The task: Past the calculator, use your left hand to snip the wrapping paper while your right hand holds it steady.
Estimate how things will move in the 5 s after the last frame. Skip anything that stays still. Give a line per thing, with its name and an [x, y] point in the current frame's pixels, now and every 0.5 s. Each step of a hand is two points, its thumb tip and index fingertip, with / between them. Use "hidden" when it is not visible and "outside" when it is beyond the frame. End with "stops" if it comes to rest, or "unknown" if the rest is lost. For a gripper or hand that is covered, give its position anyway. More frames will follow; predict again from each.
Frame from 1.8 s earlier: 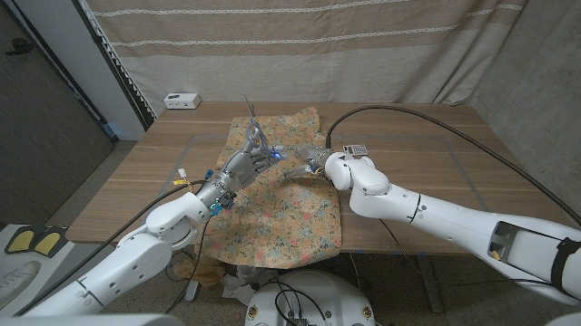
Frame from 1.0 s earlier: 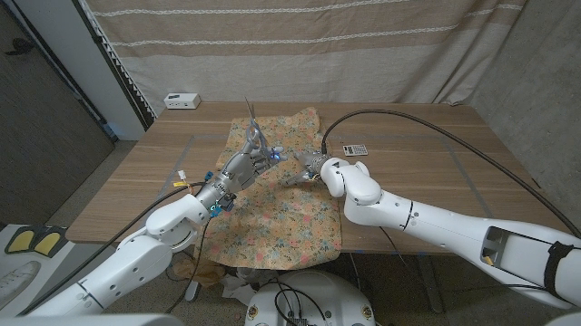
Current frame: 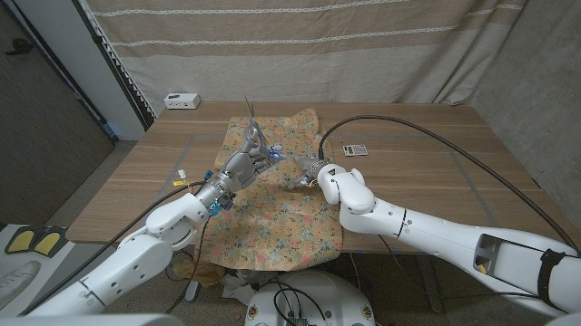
floral wrapping paper: [274, 190] [274, 187] [275, 186] [276, 184] [279, 182] [283, 179] [292, 180] [297, 181] [294, 179] [289, 174] [286, 168]
right robot hand: [289, 187]/[291, 158] [292, 184]/[290, 158] [290, 184]/[290, 159] [292, 182]/[290, 160] [293, 180]/[290, 161] [294, 177]/[290, 164] [295, 178]/[292, 167] [296, 178]/[293, 169] [296, 173]/[292, 165] [294, 166]/[287, 156] [293, 160]/[285, 151]

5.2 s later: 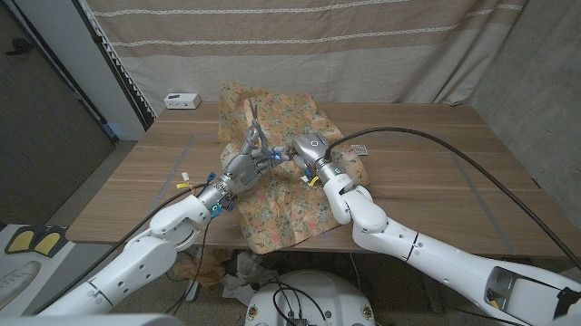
floral wrapping paper: [286, 166] [303, 156] [318, 146] [332, 139] [339, 139] [346, 139] [355, 139] [360, 135] [364, 135] [368, 129] [370, 122]
lavender-handled scissors: [257, 131] [255, 131] [255, 131] [256, 132] [256, 132] [258, 133] [261, 136] [266, 139] [268, 142] [273, 146] [283, 149]
left robot hand: [253, 129]/[278, 149] [252, 130]/[276, 149] [251, 130]/[276, 149] [252, 130]/[276, 149] [253, 131]/[276, 150] [255, 131]/[278, 150] [260, 129]/[280, 152] [264, 131]/[282, 155] [266, 133]/[283, 157] [271, 136]/[285, 160] [281, 139]/[291, 165]
right robot hand: [293, 158]/[286, 149] [307, 148]/[301, 138] [320, 138]/[315, 128] [331, 131]/[327, 121] [340, 129]/[335, 121] [346, 127]/[340, 119] [350, 125]/[345, 117] [356, 122]/[350, 114] [359, 122]/[353, 115] [363, 118]/[358, 111] [363, 111]/[357, 106]

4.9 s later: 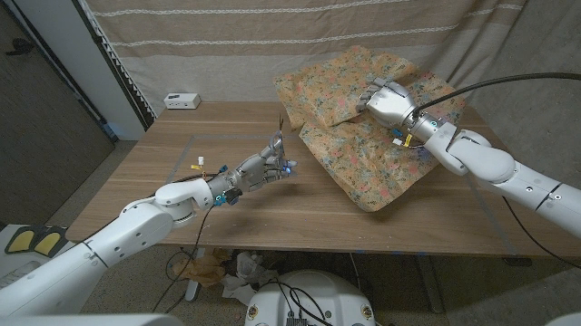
floral wrapping paper: [369, 123] [370, 117] [374, 119] [377, 119] [379, 120] [382, 123] [385, 128] [388, 128] stops
lavender-handled scissors: [281, 149] [290, 152] [298, 157] [302, 160] [303, 162] [303, 162] stops
left robot hand: [279, 139]/[290, 164] [289, 142]/[296, 168] [296, 147]/[302, 174] [300, 150]/[305, 178] [300, 152]/[306, 180] [301, 152]/[306, 180] [302, 151]/[306, 179] [303, 152]/[307, 180] stops
right robot hand: [363, 111]/[358, 107] [360, 108]/[355, 104] [362, 110]/[357, 106] [363, 110]/[359, 107] [366, 111]/[361, 107] [369, 114]/[364, 110] [372, 118]/[367, 114] [376, 119]/[371, 115] stops

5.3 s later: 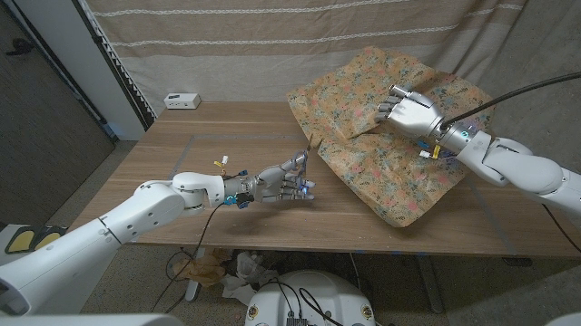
floral wrapping paper: [392, 129] [391, 132] [391, 136] [390, 140] [390, 141] [392, 143] [392, 142] [392, 140] [391, 139] [385, 145] [381, 147]
lavender-handled scissors: [307, 165] [307, 164] [307, 165] [308, 165] [309, 166] [310, 166] [310, 164] [309, 160] [305, 154] [300, 149] [299, 148]
left robot hand: [305, 156]/[307, 184] [305, 155]/[307, 183] [305, 156]/[307, 183] [306, 156]/[308, 184] [308, 157]/[309, 185] [310, 162]/[310, 185] [312, 170]/[309, 184] [312, 170]/[308, 182] [308, 167]/[304, 177] [303, 163]/[300, 173] [301, 164]/[300, 174]
right robot hand: [380, 121]/[376, 118] [380, 123]/[375, 119] [379, 125]/[373, 122] [378, 127]/[372, 123] [377, 128]/[372, 125] [378, 129]/[373, 126] [379, 128]/[374, 124] [380, 126]/[375, 123] [379, 126]/[373, 122] [374, 130]/[369, 127] [372, 133]/[367, 130]

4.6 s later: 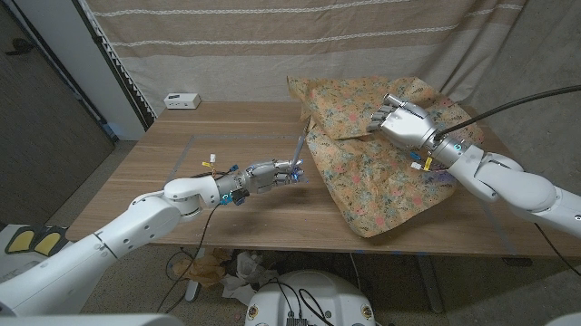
lavender-handled scissors: [300, 148] [299, 148] [298, 149] [296, 150] [295, 151] [294, 153] [293, 155] stops
left robot hand: [301, 162]/[299, 172] [301, 164]/[300, 175] [299, 165]/[300, 176] [296, 165]/[299, 176] [293, 166]/[298, 176] [292, 167]/[298, 176] [290, 168]/[298, 177] [289, 168]/[296, 177] stops

